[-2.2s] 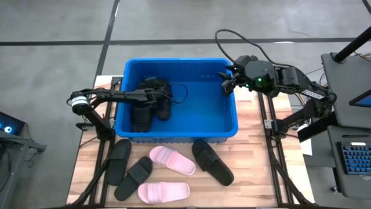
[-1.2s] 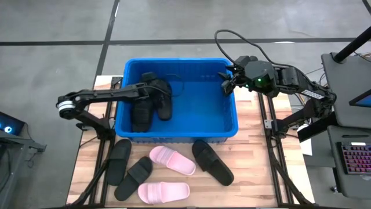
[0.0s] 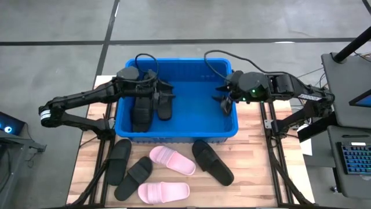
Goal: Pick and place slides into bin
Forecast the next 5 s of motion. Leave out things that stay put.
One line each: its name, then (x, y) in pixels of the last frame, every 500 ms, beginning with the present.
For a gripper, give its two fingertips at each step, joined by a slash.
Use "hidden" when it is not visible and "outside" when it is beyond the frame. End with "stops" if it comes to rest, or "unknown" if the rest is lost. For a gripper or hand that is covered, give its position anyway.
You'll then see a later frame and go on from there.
right gripper: (212, 97)/(216, 89) (210, 111)/(214, 106) (204, 131)/(208, 128) (203, 137)/(208, 133) (203, 143)/(207, 138) (202, 149)/(207, 143) (204, 157)/(209, 151) (205, 163)/(214, 155) (206, 164)/(217, 157) (204, 164)/(217, 158) (203, 163)/(214, 158)

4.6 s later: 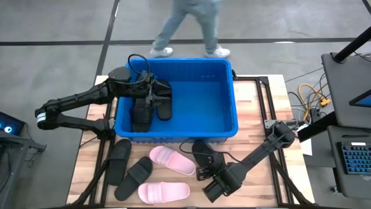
black slide sandal: (213, 163) (212, 163) (210, 163) (206, 158) (201, 150) (195, 143) (198, 117) (198, 98) (194, 84) (192, 75) (190, 72)
left gripper: (170, 88)/(171, 99) (170, 88)/(171, 99) (170, 89)/(171, 99) (170, 89)/(171, 99) (170, 89)/(171, 100) (170, 89)/(171, 100) (166, 88)/(162, 100) (144, 75)/(144, 93) (149, 71)/(145, 94) (162, 71)/(167, 89) (168, 67)/(175, 83)
right gripper: (203, 164)/(216, 158) (203, 162)/(213, 158) (202, 161)/(210, 157) (201, 157)/(207, 155) (200, 152)/(205, 150) (198, 147)/(203, 145) (199, 124)/(205, 122) (198, 105)/(203, 103) (195, 91)/(201, 89) (193, 81)/(198, 80) (191, 78)/(196, 77)

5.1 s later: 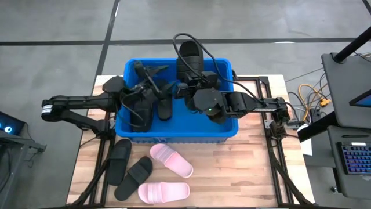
black slide sandal: (190, 71) (189, 70) (188, 69) (186, 69) (184, 69) (176, 62) (172, 68) (173, 75) (179, 92) (177, 95) (168, 95)
left gripper: (169, 66)/(176, 82) (174, 64)/(182, 83) (175, 65)/(183, 81) (176, 67)/(183, 78) (177, 69)/(183, 75) (168, 61)/(171, 66) (166, 63)/(168, 66) (168, 66)/(170, 69) (174, 83)/(176, 86) (175, 87)/(176, 90) (165, 87)/(166, 89)
right gripper: (191, 77)/(196, 76) (190, 76)/(195, 75) (189, 75)/(194, 74) (187, 75)/(193, 74) (185, 75)/(191, 73) (187, 77)/(197, 71) (199, 77)/(208, 69) (214, 84)/(221, 77) stops

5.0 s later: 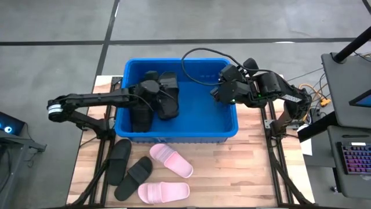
left gripper: (165, 87)/(166, 89) (163, 88)/(164, 91) (162, 88)/(162, 91) (162, 88)/(163, 91) (162, 87)/(163, 93) (162, 85)/(162, 95) (162, 85)/(162, 96) (165, 88)/(161, 99) (165, 96)/(158, 105) (160, 107)/(155, 114) (158, 100)/(156, 109)
right gripper: (216, 85)/(221, 77) (216, 85)/(221, 77) (216, 85)/(221, 77) (216, 84)/(221, 76) (216, 84)/(221, 76) (216, 84)/(221, 76) (216, 84)/(221, 76) (216, 84)/(221, 76) (216, 84)/(221, 76) (213, 88)/(219, 80) (202, 107)/(206, 97)

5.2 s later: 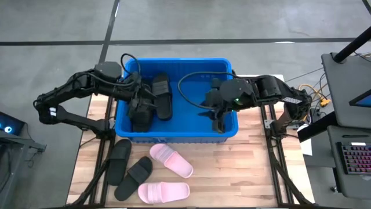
pink slide sandal: (171, 160) (171, 160) (171, 160) (171, 160) (171, 160) (171, 160) (171, 160) (171, 160) (171, 162) (172, 163) (180, 165)
left gripper: (158, 98)/(157, 107) (153, 110)/(150, 119) (152, 126)/(146, 134) (165, 145)/(160, 155) (168, 153)/(161, 162) (169, 157)/(161, 167) (167, 156)/(160, 166) (166, 155)/(160, 164) (166, 156)/(161, 162) (166, 158)/(163, 161) (179, 152)/(177, 156)
right gripper: (198, 114)/(201, 105) (193, 109)/(196, 99) (192, 102)/(194, 92) (218, 97)/(220, 88) (231, 90)/(233, 81) (235, 86)/(237, 78) (234, 83)/(237, 76) stops

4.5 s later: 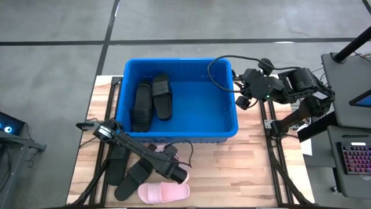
pink slide sandal: (172, 163) (180, 165) (189, 168) (184, 163) (180, 158) (188, 135) (190, 95) (189, 80) (189, 82) (189, 84) (188, 86)
left gripper: (166, 158)/(163, 161) (179, 152)/(177, 156) (193, 147)/(190, 151) (187, 141)/(184, 146) (181, 135)/(178, 141) (182, 116)/(181, 120) (178, 85)/(181, 88) (182, 71)/(184, 74) (186, 74)/(188, 77) (186, 77)/(188, 80) (186, 80)/(188, 82)
right gripper: (234, 82)/(237, 76) (234, 82)/(237, 76) (234, 82)/(237, 76) (233, 84)/(237, 78) (232, 86)/(236, 79) (233, 85)/(237, 78) (241, 75)/(246, 69) (249, 62)/(255, 57) (249, 59)/(256, 54) (247, 60)/(254, 55) (246, 61)/(253, 56)

